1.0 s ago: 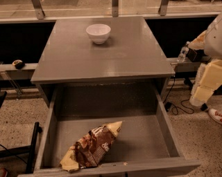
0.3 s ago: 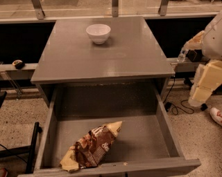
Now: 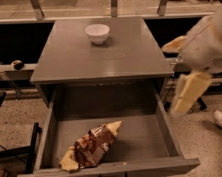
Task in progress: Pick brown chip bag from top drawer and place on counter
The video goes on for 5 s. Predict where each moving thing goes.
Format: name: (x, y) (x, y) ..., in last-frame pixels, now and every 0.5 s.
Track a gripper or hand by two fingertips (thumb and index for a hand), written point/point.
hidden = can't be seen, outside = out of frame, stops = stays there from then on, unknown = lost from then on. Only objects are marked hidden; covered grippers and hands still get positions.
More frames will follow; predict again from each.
brown chip bag: (92, 147) (92, 147) (92, 147) (92, 147) (92, 147) (92, 147) (92, 147) (92, 147) (89, 140) (93, 113) (96, 86)
robot gripper: (162, 49)/(176, 115) (120, 63)/(139, 138) (108, 67)/(129, 139) (101, 81)/(126, 143) (94, 94)/(123, 146) (92, 108)/(121, 147) (98, 118)/(118, 144) (103, 125)/(114, 142) (104, 117)/(112, 129) (107, 89)/(116, 101) (110, 61)/(120, 72)

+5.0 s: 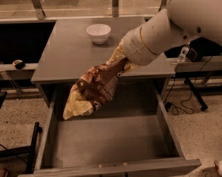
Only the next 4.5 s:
brown chip bag: (96, 86) (106, 84) (130, 73) (154, 53) (166, 39) (159, 40) (146, 37) (140, 39) (134, 41) (133, 41)
robot gripper: (110, 61)/(120, 72) (119, 60)/(129, 72) (146, 47)/(153, 62) (170, 30)/(176, 47) (184, 16)/(188, 33) (174, 18)/(177, 34) (161, 21)/(163, 34) (156, 25)/(157, 36) (150, 28)/(152, 39) (151, 23)/(154, 46)
human hand: outside outside outside outside (220, 95)/(219, 101) (217, 94)/(216, 100) (214, 94)/(217, 100) stops

